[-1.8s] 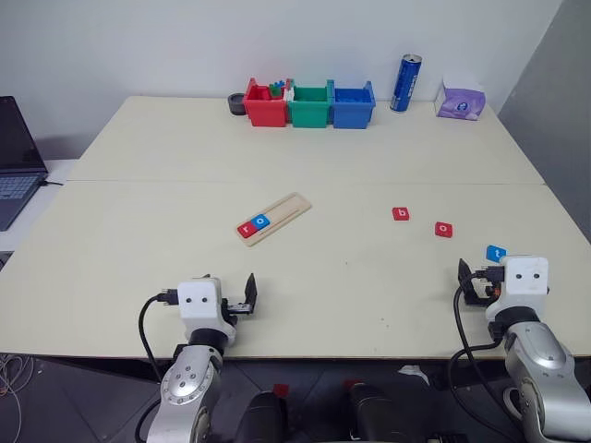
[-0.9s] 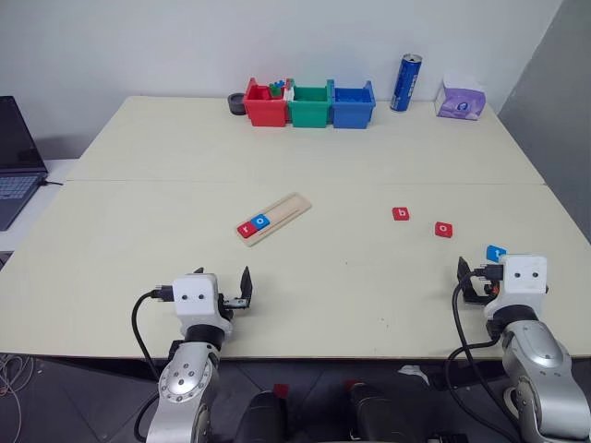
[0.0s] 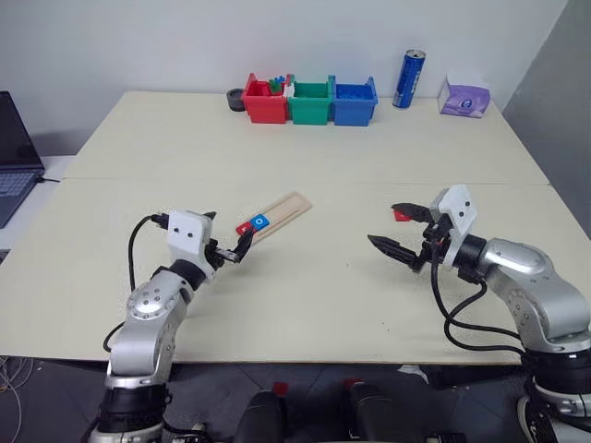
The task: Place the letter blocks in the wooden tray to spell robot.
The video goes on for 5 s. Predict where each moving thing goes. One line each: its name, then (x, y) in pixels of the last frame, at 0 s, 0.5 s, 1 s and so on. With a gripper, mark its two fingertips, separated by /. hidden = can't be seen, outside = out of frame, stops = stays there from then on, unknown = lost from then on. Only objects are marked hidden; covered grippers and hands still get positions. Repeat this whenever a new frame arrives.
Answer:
wooden tray: (272, 219) (272, 219) (272, 219) (271, 218) (271, 217) (272, 216) (291, 234) (321, 263) (333, 275) stops
red letter r block: (247, 230) (247, 230) (247, 230) (245, 229) (244, 228) (245, 226) (261, 239) (287, 262) (297, 271) stops
blue letter o block: (260, 221) (260, 221) (260, 221) (258, 221) (258, 221) (259, 219) (276, 234) (304, 260) (315, 271) stops
left gripper: (216, 212)/(253, 227) (224, 209)/(252, 229) (232, 209)/(255, 231) (237, 214)/(258, 237) (240, 218)/(259, 239) (242, 218)/(260, 238) (260, 230)/(273, 254) (289, 250)/(293, 280) (300, 257)/(300, 291) stops
right gripper: (367, 235)/(392, 206) (354, 241)/(373, 208) (350, 242)/(366, 209) (350, 240)/(368, 207) (350, 238)/(369, 207) (350, 238)/(369, 207) (357, 252)/(374, 218) (368, 275)/(381, 236) (372, 285)/(384, 242) stops

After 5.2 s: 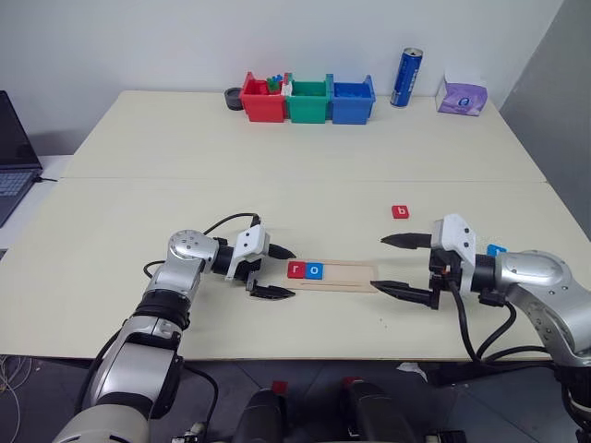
red letter b block: (401, 213) (401, 213) (401, 213) (401, 213) (401, 213) (401, 213) (401, 213) (401, 213) (400, 213) (401, 221) (409, 254)
left gripper: (296, 257)/(295, 293) (296, 235)/(299, 273) (295, 209)/(304, 246) (314, 219)/(325, 257) (309, 213)/(323, 249) (304, 211)/(321, 245) (301, 210)/(319, 243) (300, 211)/(319, 243) (299, 211)/(318, 244) (303, 216)/(321, 251) (321, 238)/(330, 281)
right gripper: (369, 282)/(380, 240) (382, 259)/(400, 222) (397, 230)/(424, 200) (423, 223)/(468, 207) (433, 215)/(482, 208) (407, 212)/(452, 204) (387, 213)/(430, 206) (381, 216)/(423, 212) (380, 212)/(416, 209) (393, 223)/(410, 220) (401, 258)/(419, 250)

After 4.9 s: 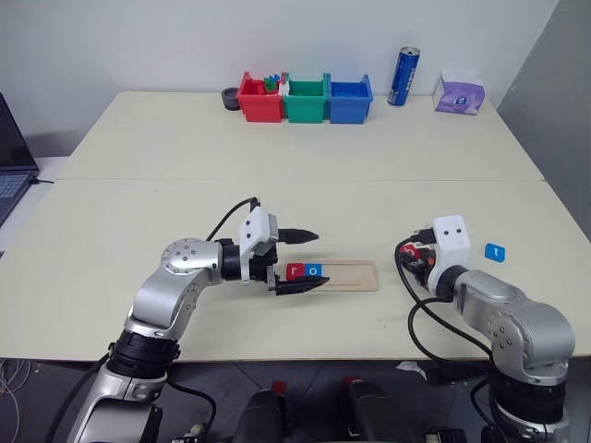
red letter b block: (409, 251) (409, 266) (410, 270) (412, 272) (413, 273) (413, 273) (414, 273) (417, 274) (376, 250) (346, 258) (337, 266)
left gripper: (319, 236)/(330, 278) (327, 247)/(333, 293) (328, 248)/(335, 293) (327, 246)/(335, 290) (332, 242)/(340, 285) (336, 249)/(342, 294) (339, 252)/(344, 298) (342, 254)/(347, 300) (300, 249)/(304, 293) (275, 247)/(277, 290) (276, 247)/(278, 291)
right gripper: (401, 256)/(419, 247) (400, 269)/(419, 263) (402, 273)/(421, 269) (398, 253)/(436, 238) (392, 276)/(408, 239) (399, 287)/(407, 250) (404, 292)/(408, 259) (404, 283)/(407, 264) (363, 257)/(366, 240) (333, 265)/(336, 248) (325, 274)/(327, 256)

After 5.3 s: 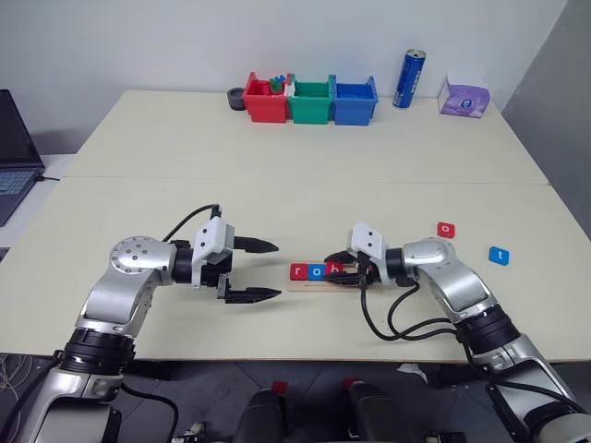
left gripper: (279, 248)/(282, 292) (281, 249)/(283, 292) (281, 250)/(283, 292) (282, 250)/(284, 292) (282, 249)/(284, 292) (282, 248)/(284, 292) (282, 247)/(284, 290) (284, 246)/(287, 289) (304, 238)/(310, 282) (336, 222)/(347, 265) (344, 213)/(359, 253)
right gripper: (322, 278)/(324, 259) (321, 278)/(324, 260) (321, 279)/(324, 260) (322, 279)/(324, 260) (324, 279)/(326, 260) (325, 278)/(327, 260) (326, 283)/(328, 258) (332, 279)/(337, 249) (364, 250)/(380, 229) (407, 228)/(444, 214) (429, 225)/(473, 221)

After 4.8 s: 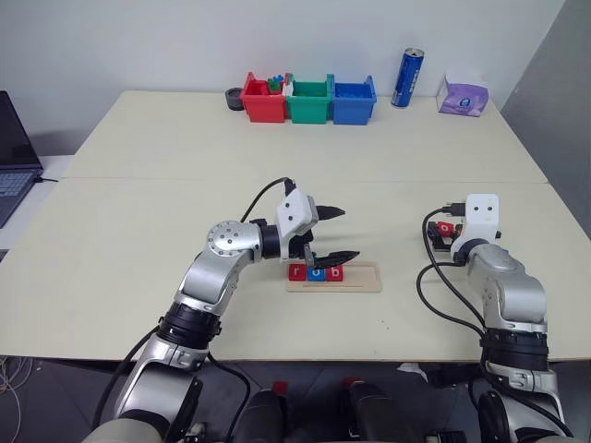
red letter o block: (444, 230) (444, 230) (443, 231) (418, 263) (410, 279) (412, 282) (412, 282) (412, 282) (412, 282) (407, 279) (372, 266)
left gripper: (345, 212)/(360, 252) (341, 215)/(355, 254) (341, 215)/(355, 255) (334, 233)/(344, 277) (335, 237)/(343, 281) (337, 232)/(346, 277) (339, 233)/(346, 277) (337, 233)/(343, 276) (338, 235)/(344, 279) (337, 251)/(338, 299) (300, 242)/(303, 286)
right gripper: (429, 224)/(475, 220) (428, 227)/(471, 224) (432, 232)/(454, 231) (408, 265)/(428, 260) (400, 281)/(421, 276) (392, 239)/(428, 225) (403, 278)/(415, 242) (409, 298)/(409, 259) (408, 302)/(407, 265) (404, 289)/(405, 269) (368, 275)/(370, 256)

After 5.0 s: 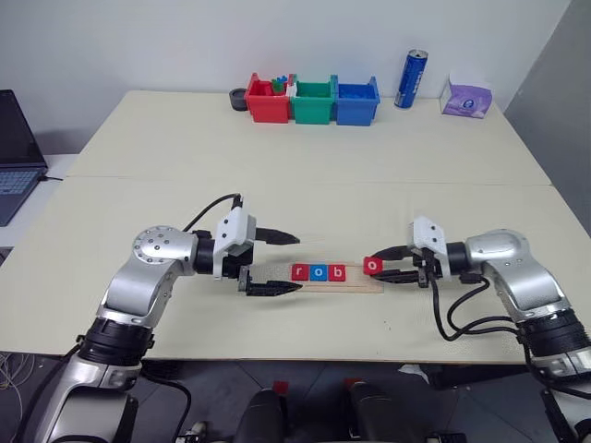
red letter o block: (373, 266) (360, 268) (355, 268) (356, 269) (356, 269) (356, 269) (356, 269) (355, 270) stops
right gripper: (369, 275)/(371, 256) (356, 277)/(358, 258) (351, 278)/(353, 258) (353, 281)/(354, 258) (353, 280)/(355, 254) (353, 271)/(354, 252) (352, 260)/(353, 257) (352, 258)/(353, 255) (352, 262)/(353, 259) stops

